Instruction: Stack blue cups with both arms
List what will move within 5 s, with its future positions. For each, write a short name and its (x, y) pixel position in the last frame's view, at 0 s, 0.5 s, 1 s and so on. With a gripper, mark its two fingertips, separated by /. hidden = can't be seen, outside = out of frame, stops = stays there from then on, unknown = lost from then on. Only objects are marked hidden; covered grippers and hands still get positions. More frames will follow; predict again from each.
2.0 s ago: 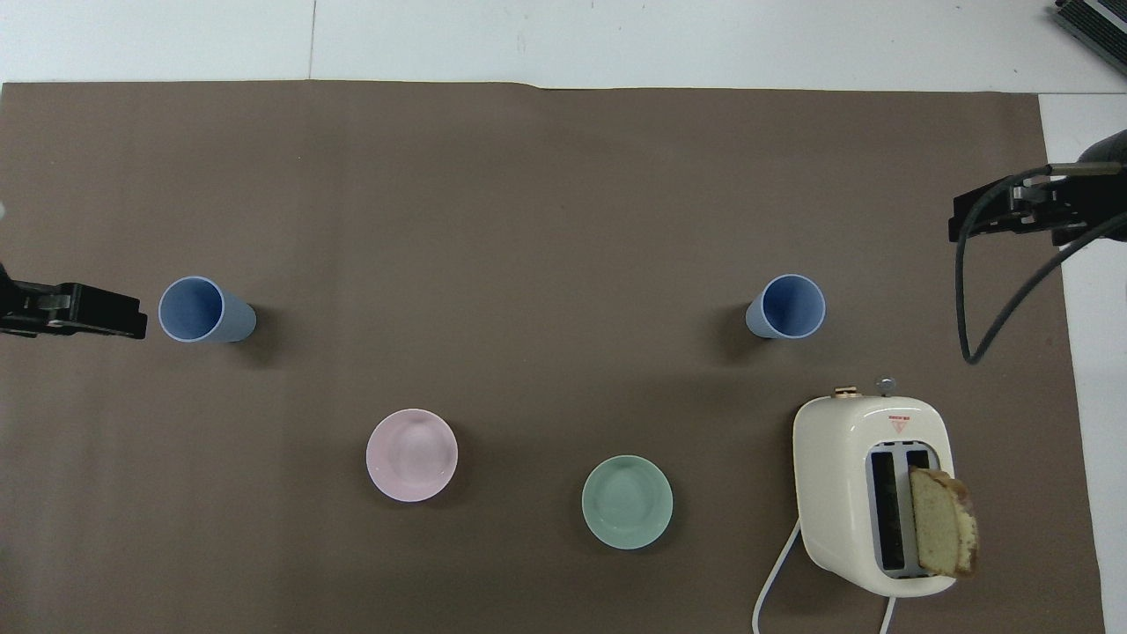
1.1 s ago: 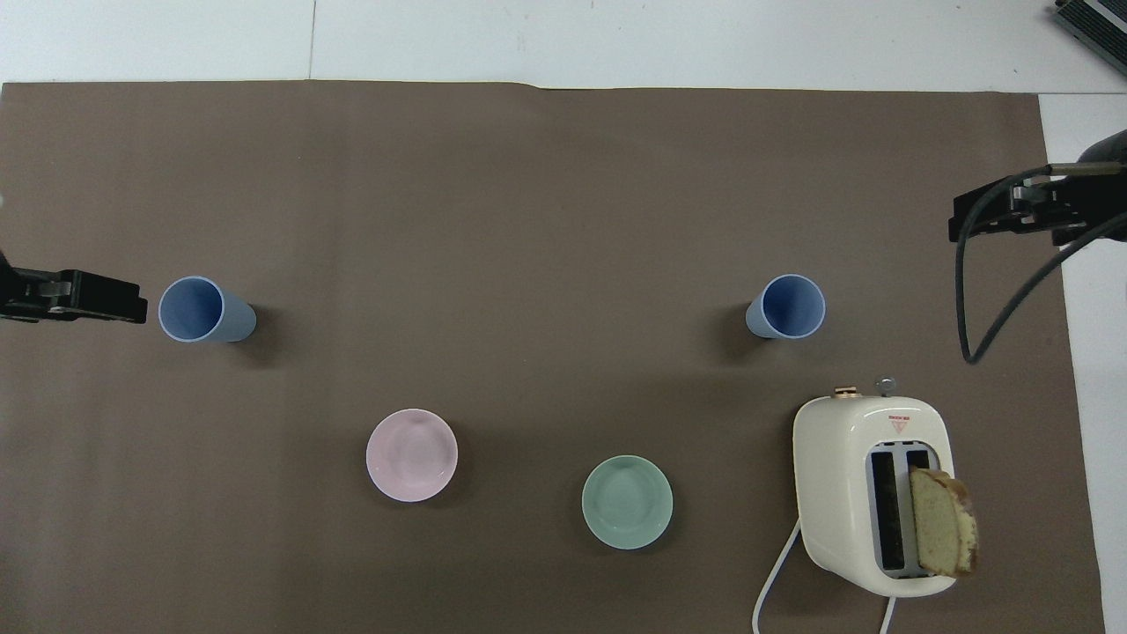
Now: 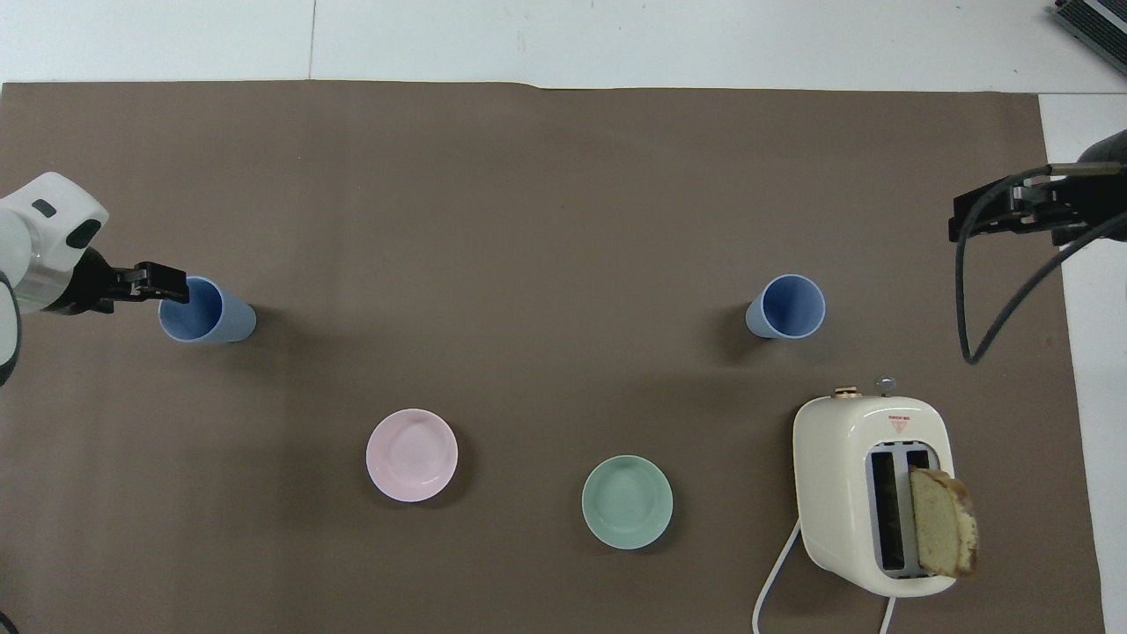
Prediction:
blue cup: (204, 310) (204, 310) (206, 310) (197, 288) (289, 258) (464, 288) (505, 291) (519, 293) stops
robot's left gripper: (181, 295)/(109, 305) (185, 313)/(117, 320) (201, 318)/(150, 323) (171, 297)/(168, 297) (261, 263)/(258, 264) (438, 294)/(435, 294) (476, 296)/(473, 297) (495, 300)/(492, 300) (493, 281)/(449, 291) (379, 253)/(304, 260) (238, 257)/(153, 261)
robot's right gripper: (1054, 233)/(956, 231) (1054, 233)/(956, 231) (1054, 234)/(956, 231) (1054, 234)/(956, 231) (1054, 234)/(956, 231) (1054, 234)/(956, 231) (1054, 234)/(956, 231) (1054, 234)/(956, 231) (1054, 234)/(956, 231) (1009, 232)/(917, 231) (912, 259)/(835, 259)

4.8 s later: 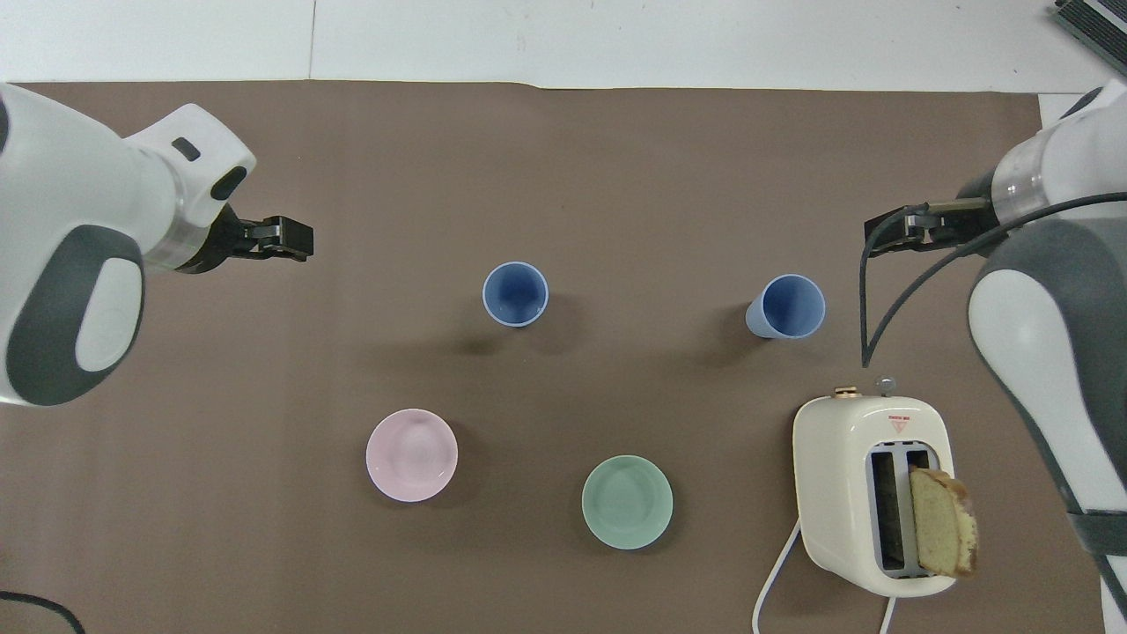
blue cup: (787, 308) (787, 308) (787, 308) (787, 308) (786, 307) (776, 285) (695, 259) (588, 254) (528, 272) (512, 278) (520, 279)
robot's left gripper: (291, 252)/(209, 257) (193, 269)/(104, 268) (183, 283)/(92, 279) (126, 291)/(23, 288) (131, 292)/(31, 289) (133, 303)/(32, 300) stops
robot's right gripper: (952, 248)/(869, 249) (858, 270)/(788, 267) (842, 286)/(776, 283) (849, 295)/(784, 291) (820, 300)/(799, 299) (805, 285)/(802, 285) (730, 262)/(727, 262) (623, 258)/(619, 257) (570, 273)/(566, 272) (550, 283)/(546, 283) (554, 284)/(550, 283)

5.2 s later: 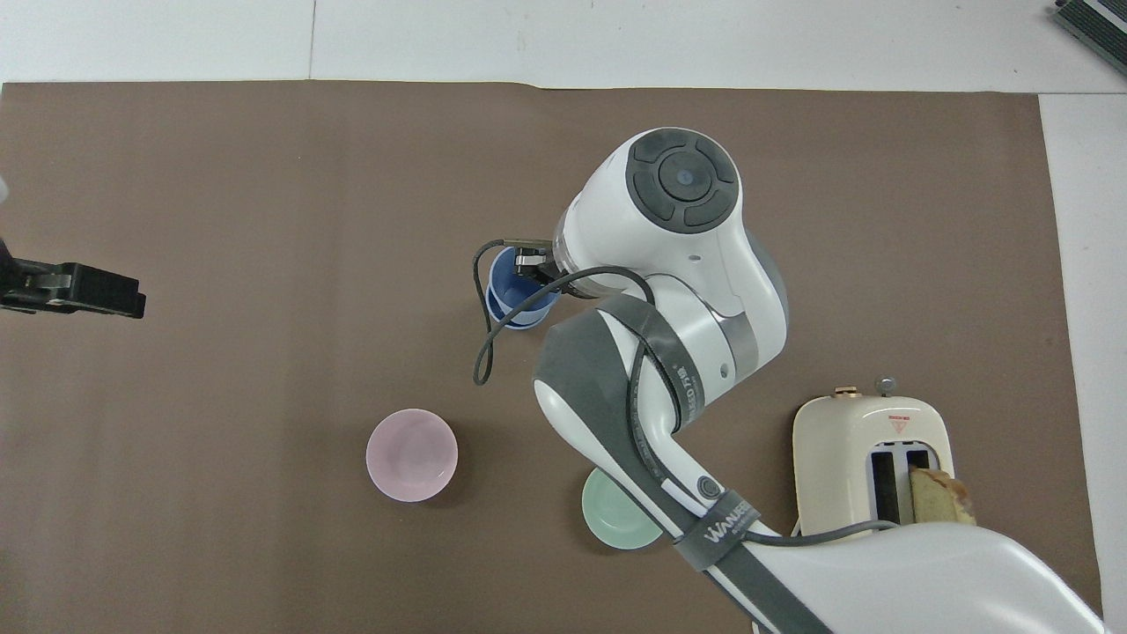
robot's right gripper: (560, 285)/(557, 285) (558, 278)/(554, 277) (552, 281)/(549, 281) (573, 283)/(531, 277) (600, 277)/(531, 267) (707, 237)/(634, 234) (826, 230)/(745, 235) (956, 245)/(864, 251) (1033, 271)/(929, 273) (1033, 280)/(929, 283) (1072, 280)/(968, 277)

